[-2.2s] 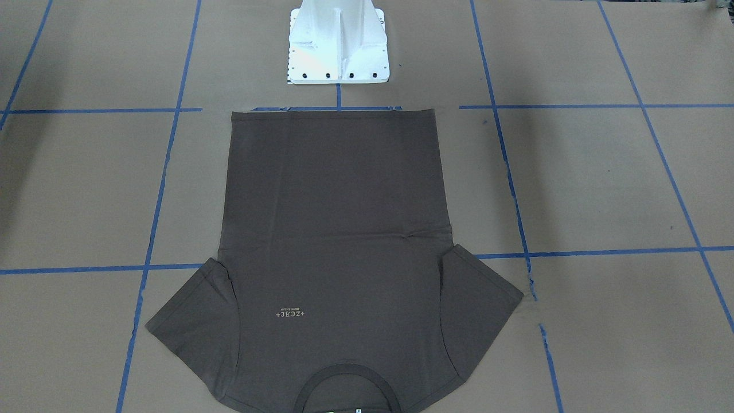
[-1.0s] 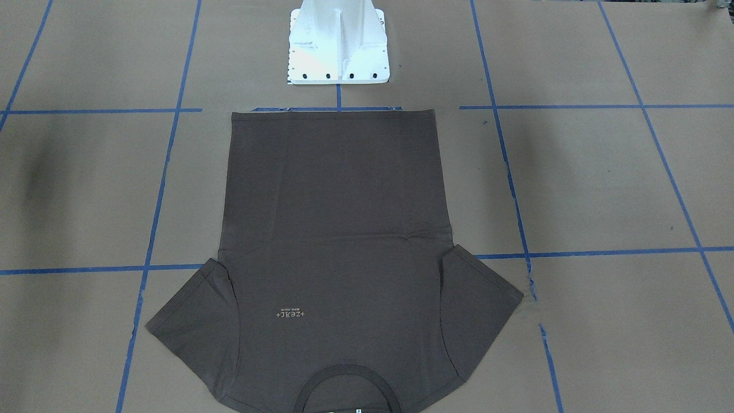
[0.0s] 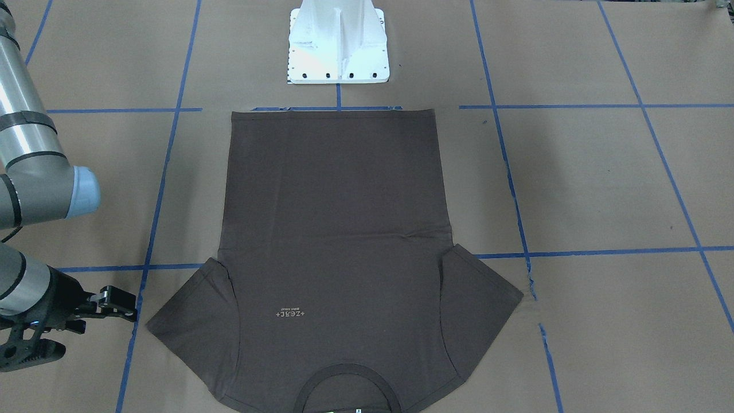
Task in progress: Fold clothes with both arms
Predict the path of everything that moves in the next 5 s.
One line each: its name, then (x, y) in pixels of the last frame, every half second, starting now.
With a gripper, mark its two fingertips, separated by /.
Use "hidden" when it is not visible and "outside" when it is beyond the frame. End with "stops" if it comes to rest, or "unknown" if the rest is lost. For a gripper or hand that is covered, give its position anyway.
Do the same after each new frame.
robot's left gripper: outside outside outside outside outside outside outside outside outside/(724, 226) (613, 251)/(570, 248) (534, 269)/(495, 274)
robot's right gripper: (134, 317)/(85, 329) (170, 318)/(125, 327) (172, 321)/(130, 329) (168, 324)/(140, 329) (165, 328)/(159, 329) (190, 333)/(190, 333) (267, 319)/(266, 319) (305, 304)/(295, 308) (300, 294)/(258, 306) (235, 251)/(185, 256) (208, 213)/(156, 222)

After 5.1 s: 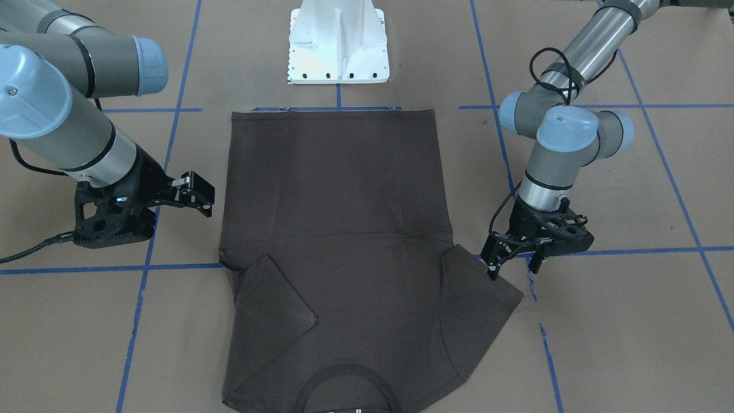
robot's left gripper: (531, 274)/(492, 279) (531, 287)/(493, 294) (533, 295)/(497, 303) (532, 296)/(498, 303) (529, 295)/(497, 302) (525, 296)/(498, 302) (515, 300)/(502, 303) (491, 302)/(490, 302) (438, 304)/(437, 304) (400, 313)/(399, 313) (396, 309)/(384, 311)

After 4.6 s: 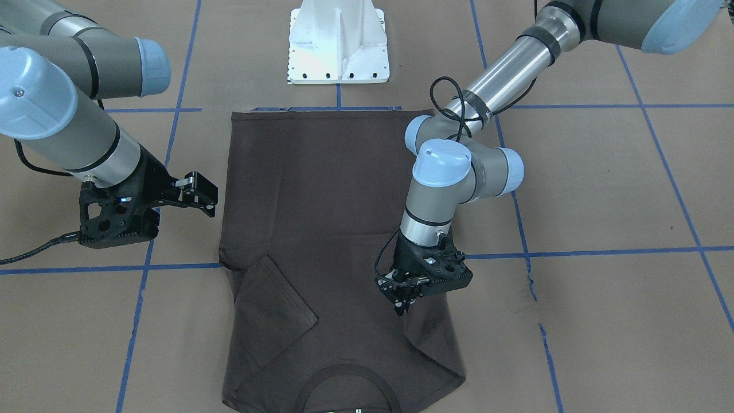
robot's left gripper: (400, 313)/(399, 314) (396, 307)/(379, 310) (396, 266)/(356, 267) (439, 212)/(396, 209) (464, 178)/(421, 172) (464, 175)/(420, 168) (463, 173)/(419, 166) (464, 171)/(419, 164) (464, 171)/(420, 164) (466, 172)/(422, 165) (469, 148)/(432, 150)
robot's right gripper: (212, 213)/(161, 221) (212, 213)/(161, 221) (212, 190)/(163, 196) (242, 153)/(198, 153) (240, 138)/(204, 136) (250, 128)/(216, 125) (254, 123)/(221, 121) (250, 122)/(230, 121) (244, 120)/(235, 120) (243, 118)/(242, 118) (246, 117)/(245, 117)

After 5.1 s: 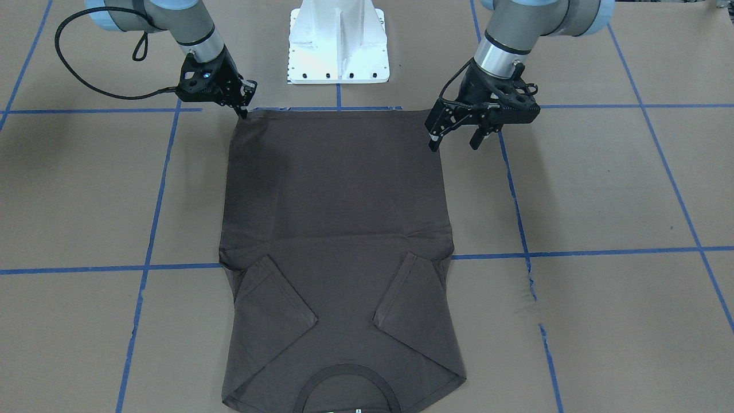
dark brown T-shirt: (339, 267) (340, 267) (340, 267) (341, 267) (341, 267) (341, 267) (345, 246) (350, 220) (350, 216) (350, 212) (351, 233)
robot's left gripper: (464, 142)/(429, 146) (449, 119)/(420, 130) (443, 110)/(418, 121) (443, 112)/(420, 122) (436, 117)/(425, 122) (430, 118)/(429, 119) (434, 105)/(433, 105) (428, 61)/(427, 61) (437, 55)/(437, 56) (451, 99)/(449, 99) (472, 169)/(471, 169)
robot's right gripper: (248, 115)/(247, 115) (255, 114)/(254, 114) (257, 114)/(256, 114) (255, 115)/(255, 115) (255, 115)/(254, 115) (254, 115)/(253, 115) (254, 105)/(253, 105) (253, 61)/(252, 61) (244, 54)/(243, 54) (240, 113)/(239, 114) (227, 197)/(226, 198)

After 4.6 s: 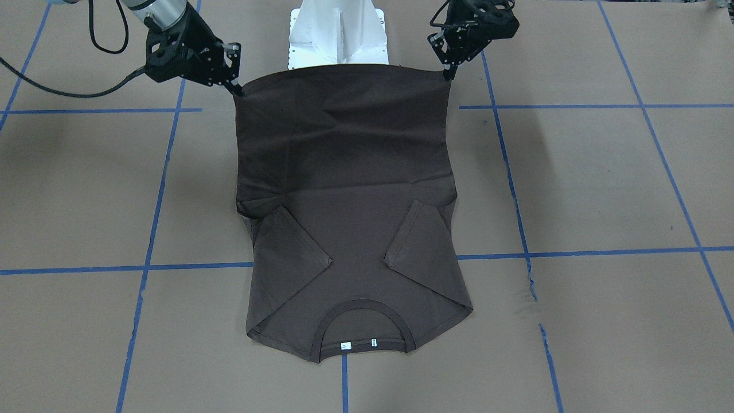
dark brown T-shirt: (350, 211) (351, 236) (353, 261) (354, 267) stops
robot's left gripper: (452, 107)/(451, 107) (473, 176)/(472, 176) (484, 230)/(483, 230) (497, 267)/(495, 267) (494, 281)/(493, 281) (497, 295)/(496, 295) (498, 299)/(497, 299) (499, 298)/(491, 301) (508, 291)/(473, 303) (500, 283)/(460, 296) (496, 278)/(455, 290)
robot's right gripper: (239, 122)/(238, 122) (227, 207)/(225, 207) (237, 278)/(236, 278) (233, 316)/(232, 316) (235, 327)/(234, 327) (234, 333)/(233, 333) (236, 334)/(235, 334) (241, 332)/(239, 332) (250, 318)/(217, 321) (244, 241)/(204, 244) (254, 208)/(216, 211)

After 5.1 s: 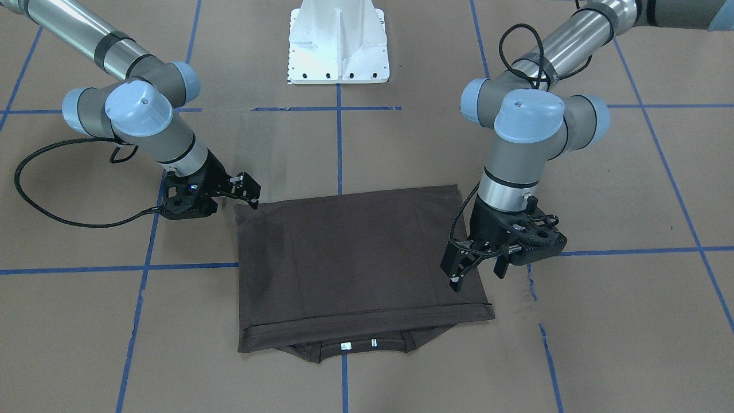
dark brown T-shirt: (357, 271) (349, 262) (341, 254) (333, 246) (297, 197) (271, 162) (271, 162) (271, 162) (270, 162) (270, 163) (279, 170)
robot's left gripper: (497, 278)/(456, 290) (499, 278)/(459, 290) (499, 277)/(458, 288) (498, 276)/(457, 287) (494, 265)/(454, 276) (472, 248)/(433, 258) (420, 179)/(387, 190) (394, 141)/(367, 153) (395, 144)/(372, 155) (391, 154)/(384, 158) (393, 162)/(392, 162)
robot's right gripper: (256, 207)/(219, 211) (259, 215)/(230, 218) (244, 217)/(243, 217) (235, 178)/(235, 179) (217, 89)/(216, 89) (234, 59)/(223, 62) (253, 76)/(219, 88) (248, 98)/(212, 110) stops

